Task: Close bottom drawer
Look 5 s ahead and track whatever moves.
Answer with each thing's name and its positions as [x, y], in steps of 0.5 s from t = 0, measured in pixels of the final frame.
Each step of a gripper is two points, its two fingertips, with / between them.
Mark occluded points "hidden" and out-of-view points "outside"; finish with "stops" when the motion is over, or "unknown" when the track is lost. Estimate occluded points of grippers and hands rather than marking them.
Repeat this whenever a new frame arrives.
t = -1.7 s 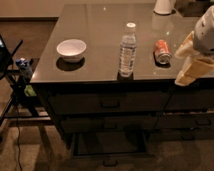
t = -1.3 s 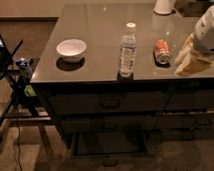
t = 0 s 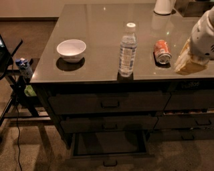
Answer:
robot gripper with yellow fingers: [176, 71]/[176, 67] [163, 99]/[164, 95] [159, 113]/[160, 109] [158, 125]/[159, 121] [155, 151]/[156, 148] [153, 170]/[154, 167] outside outside outside outside outside

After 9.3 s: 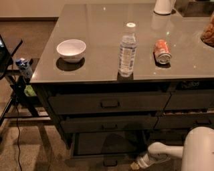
dark gray drawer with black handle: [109, 148] [109, 148] [109, 147] [109, 146] [109, 145] stops
robot gripper with yellow fingers: [131, 167]/[133, 164] [130, 165]/[132, 163] [130, 165]/[131, 161] [129, 166]/[131, 160] [126, 169]/[132, 157] [124, 170]/[132, 156] [126, 168]/[131, 158] [128, 164]/[130, 161] [127, 160]/[128, 158] [125, 158]/[127, 156] [125, 158]/[127, 156]

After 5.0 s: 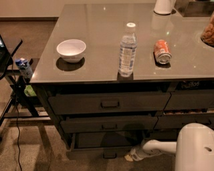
dark gray drawer with black handle: [109, 144] [109, 144] [109, 139] [109, 139] [109, 139] [109, 139] [109, 139] [109, 139] [109, 139] [109, 139] [108, 137]
robot gripper with yellow fingers: [125, 158]/[127, 156] [123, 161]/[127, 154] [120, 166]/[128, 147] [121, 165]/[128, 148] [123, 162]/[126, 152] [124, 157]/[126, 155] [123, 153]/[124, 150] [121, 149]/[123, 147] [121, 148]/[122, 146] [121, 148]/[122, 145] [118, 152]/[123, 142]

